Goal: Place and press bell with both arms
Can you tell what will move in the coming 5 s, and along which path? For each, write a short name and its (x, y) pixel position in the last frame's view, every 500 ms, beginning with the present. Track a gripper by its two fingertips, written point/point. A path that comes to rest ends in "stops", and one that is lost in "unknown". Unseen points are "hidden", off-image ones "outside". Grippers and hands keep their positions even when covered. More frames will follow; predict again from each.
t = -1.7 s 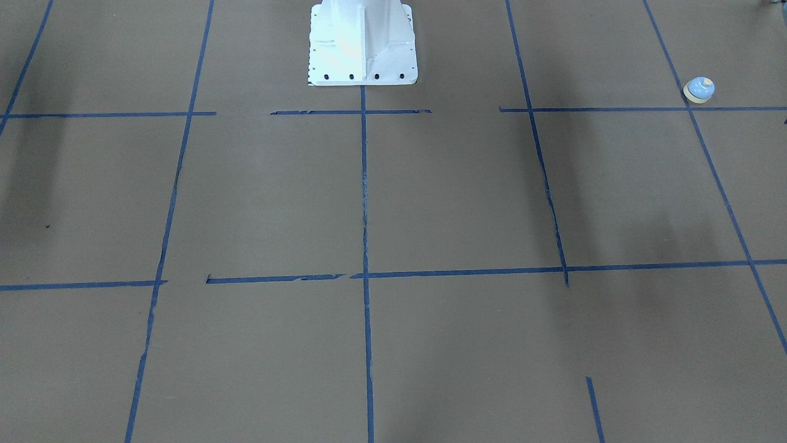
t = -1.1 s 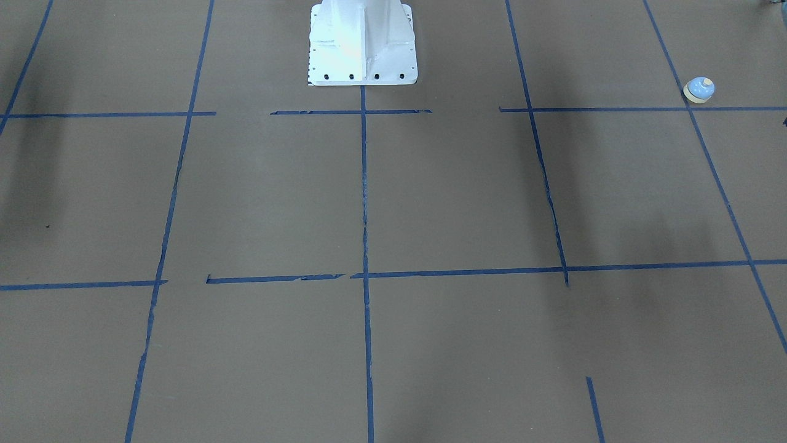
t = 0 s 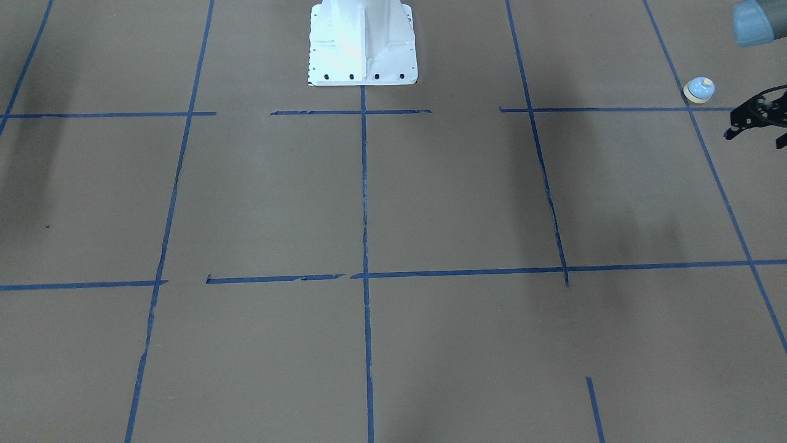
light blue call bell: (698, 90) (698, 90) (698, 90) (698, 91) (694, 95) (689, 100) (640, 117) (556, 142) (473, 173) (396, 220) (365, 267)
robot's left gripper: (774, 147)/(728, 139) (745, 117)/(705, 110) (722, 100)/(687, 91) (714, 95)/(681, 86) (707, 96)/(680, 88) (697, 103)/(675, 95) (678, 123)/(654, 117) (593, 151)/(569, 148) (482, 165)/(455, 167) (404, 217)/(375, 225) (375, 261)/(346, 270)

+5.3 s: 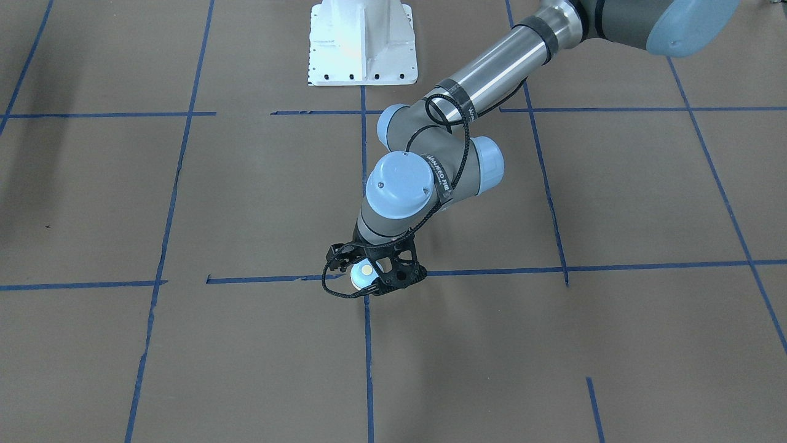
robot's left gripper: (382, 260)/(339, 273) (395, 257)/(350, 267) (487, 231)/(441, 231) (642, 196)/(593, 191) (775, 152)/(722, 146) outside/(776, 111) outside/(778, 108) outside/(771, 107) stops
robot's right gripper: outside outside outside (47, 172)/outside (228, 193)/(181, 204) (360, 215)/(314, 219) (396, 246)/(376, 245) (369, 278)/(369, 278) (363, 280)/(363, 280) (363, 276)/(363, 276) (368, 274)/(368, 274)

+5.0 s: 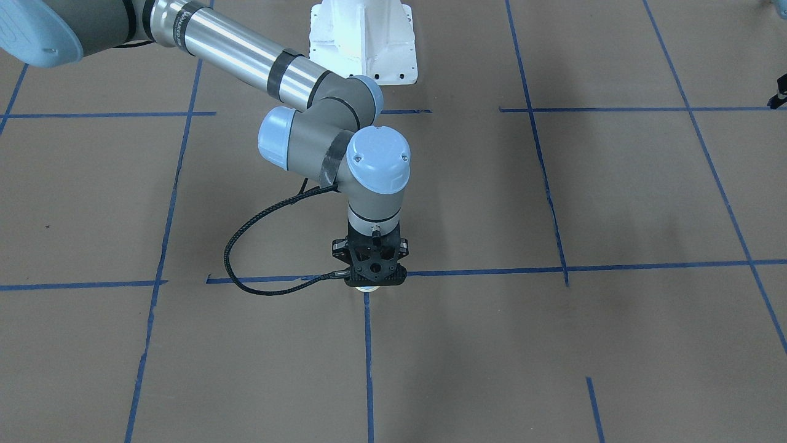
robot's left gripper: outside/(770, 108) outside/(770, 113) outside/(773, 123) outside/(782, 143) outside/(785, 150) outside/(783, 145) outside/(786, 143) outside outside stops
robot's right gripper: (368, 274)/(368, 274) (350, 270)/(350, 270) (216, 247)/(216, 247) (50, 213)/(49, 213) outside outside stops

